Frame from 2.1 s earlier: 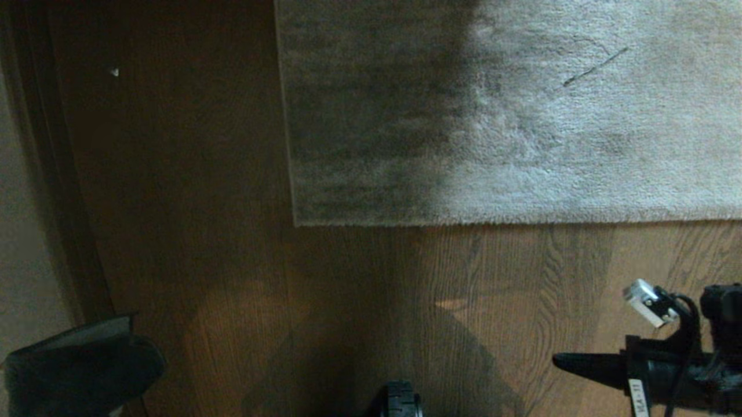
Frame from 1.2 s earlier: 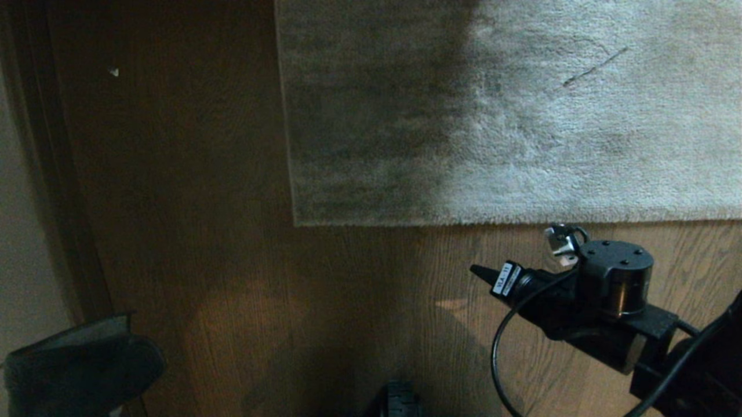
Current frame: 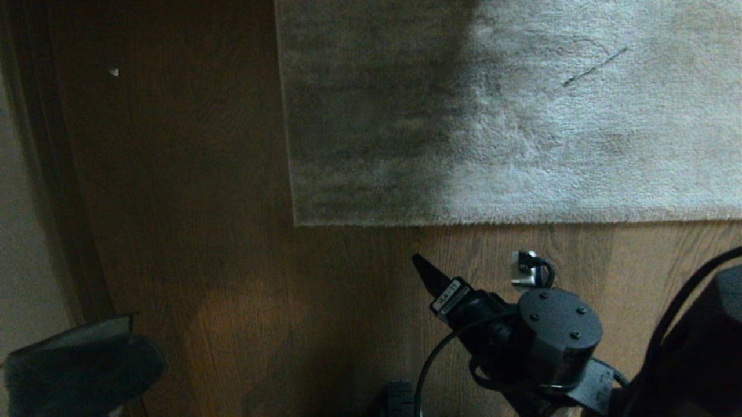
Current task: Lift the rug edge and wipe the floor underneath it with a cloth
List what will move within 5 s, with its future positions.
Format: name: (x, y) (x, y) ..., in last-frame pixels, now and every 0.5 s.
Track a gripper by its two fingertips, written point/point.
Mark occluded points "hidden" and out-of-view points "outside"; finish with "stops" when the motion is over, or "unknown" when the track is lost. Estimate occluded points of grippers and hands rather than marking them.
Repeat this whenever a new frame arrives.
robot's right gripper: (416, 257)/(446, 283) (401, 270)/(440, 288) (395, 260)/(437, 276) (391, 245)/(433, 261) (391, 224)/(432, 240) (386, 212)/(426, 230) (385, 206)/(424, 224) (383, 198)/(424, 216) (371, 231)/(416, 244) (353, 226)/(396, 240) (357, 228)/(398, 241)

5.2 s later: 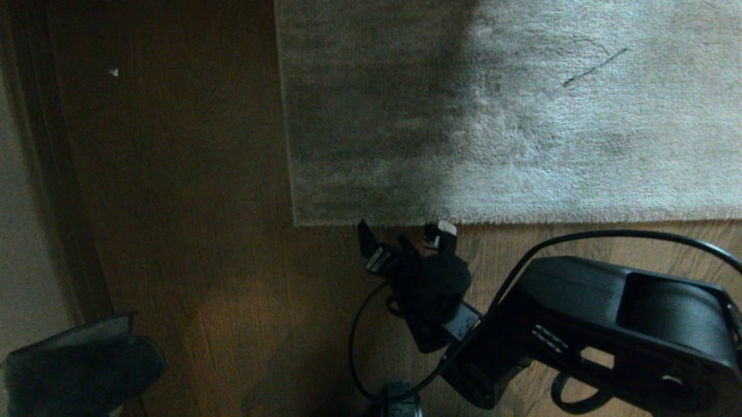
robot's right gripper: (362, 222)/(402, 236) (378, 205)/(416, 222) (381, 199)/(419, 216) (373, 215)/(416, 230) (370, 212)/(415, 227) (361, 229)/(405, 242) (367, 215)/(408, 229) (391, 190)/(429, 207) (398, 188)/(438, 205) (404, 187)/(446, 205) (392, 178)/(435, 198)

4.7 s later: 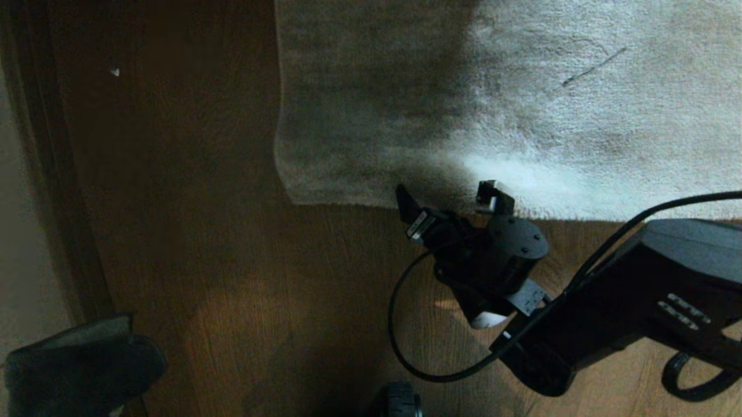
robot's right gripper: (403, 181)/(446, 200) (375, 173)/(418, 193) (361, 176)/(404, 196) (353, 183)/(396, 202) (359, 192)/(383, 202) (368, 199)/(374, 201) (368, 199)/(374, 202) (374, 193)/(380, 195) (393, 192)/(398, 195) (401, 180)/(407, 183) (419, 159)/(423, 164)

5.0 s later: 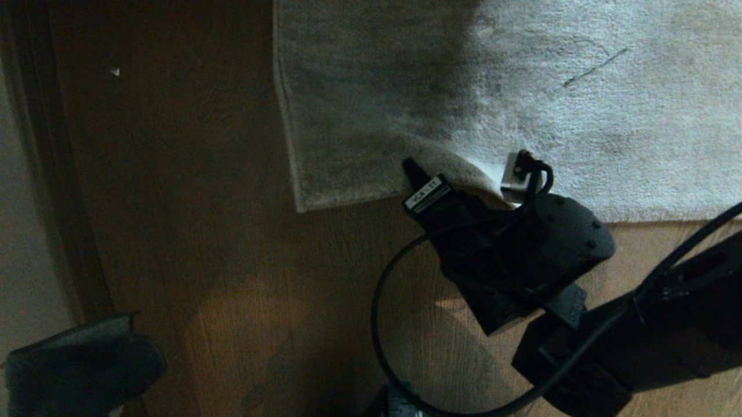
grey rug: (516, 104) (534, 99) (545, 94) (554, 90) (562, 89) stops
dark green and grey cloth: (79, 378) (79, 378) (79, 378) (79, 378) (79, 378) (82, 378) (80, 373) (78, 355) (116, 336) (189, 295) (285, 220)
robot's left gripper: outside outside outside outside outside outside outside (37, 415)/(42, 416) (82, 367)/(86, 370) (159, 317)/(162, 320) (273, 230)/(276, 231)
robot's right gripper: (419, 159)/(423, 164) (447, 122)/(448, 131) (466, 99)/(466, 108) (492, 72)/(490, 83) (512, 55)/(509, 68) (524, 61)/(521, 73) (529, 59)/(525, 71) (530, 58)/(526, 71) (528, 58)/(524, 70) (528, 61)/(524, 72) (516, 60)/(514, 71)

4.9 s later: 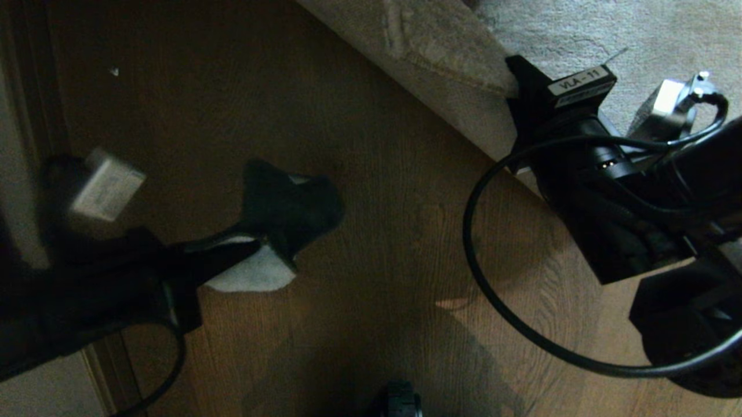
dark green and grey cloth: (276, 227) (341, 173) (339, 126) (311, 145) (284, 164) (276, 182) (348, 201) (376, 160) (344, 108) (275, 88) (279, 181)
robot's left gripper: (259, 239)/(262, 241) (333, 185)/(336, 186) (331, 140)/(334, 140) (287, 109)/(290, 109) (246, 123)/(249, 123) (271, 210)/(274, 211) (341, 248)/(344, 250) (394, 167)/(398, 168) (332, 123)/(336, 123) (265, 100)/(269, 100) (263, 196)/(267, 196)
robot's right gripper: (517, 59)/(514, 71) (519, 61)/(517, 72) (528, 60)/(526, 71) (526, 63)/(524, 73) (527, 62)/(525, 72) (534, 55)/(531, 66) (538, 50)/(535, 62) (539, 53)/(536, 64) (536, 57)/(533, 67) (538, 53)/(535, 64) (539, 49)/(535, 60)

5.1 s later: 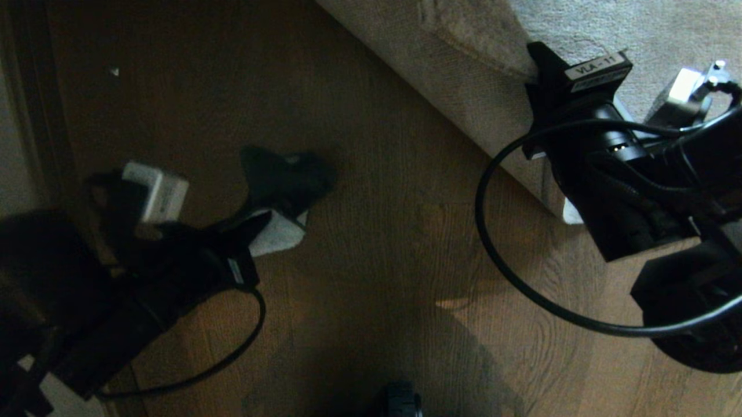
dark green and grey cloth: (281, 195) (353, 206) (390, 174) (358, 115) (285, 95) (277, 117) (354, 214) (410, 218) (418, 183) (388, 149) (355, 112)
robot's left gripper: (270, 210)/(274, 211) (339, 254)/(343, 256) (409, 184)/(413, 185) (351, 132)/(355, 132) (265, 97)/(268, 97) (266, 135)/(270, 136) (343, 249)/(347, 251) (415, 238)/(419, 240) (438, 198)/(443, 200) (377, 162)/(380, 163) (332, 120)/(336, 121)

